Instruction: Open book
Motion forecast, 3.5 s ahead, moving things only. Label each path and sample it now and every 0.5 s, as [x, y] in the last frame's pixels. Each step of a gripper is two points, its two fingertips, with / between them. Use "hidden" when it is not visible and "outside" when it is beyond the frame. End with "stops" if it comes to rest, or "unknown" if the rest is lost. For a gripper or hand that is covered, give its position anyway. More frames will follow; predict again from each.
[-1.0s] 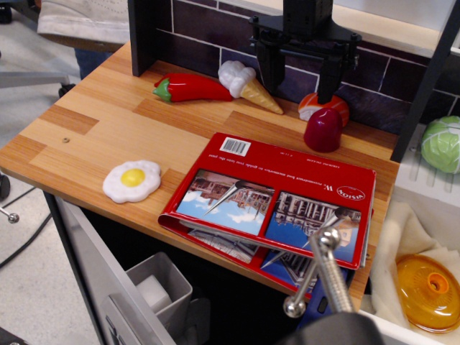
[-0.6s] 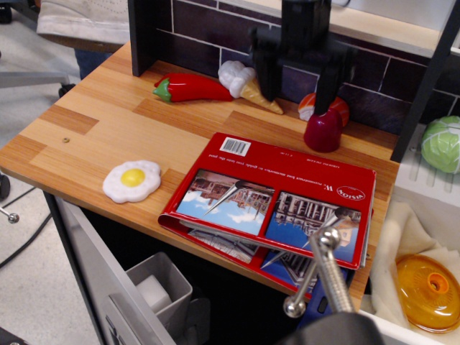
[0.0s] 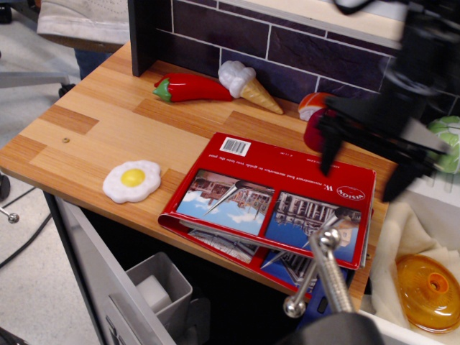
red spiral-bound book: [272, 208] [272, 208] [271, 207] [269, 205] [247, 193] [219, 180] [189, 175] [189, 180]
toy fried egg: [132, 181] [132, 181] [132, 181] [132, 181] [132, 181] [130, 181] [121, 180] [118, 179]
black robot gripper: [324, 174]/[387, 201] [324, 196]/[374, 228] [323, 182]/[371, 219] [313, 147]/[364, 188] [214, 97]/[262, 139] [118, 55]/[162, 98] outside outside

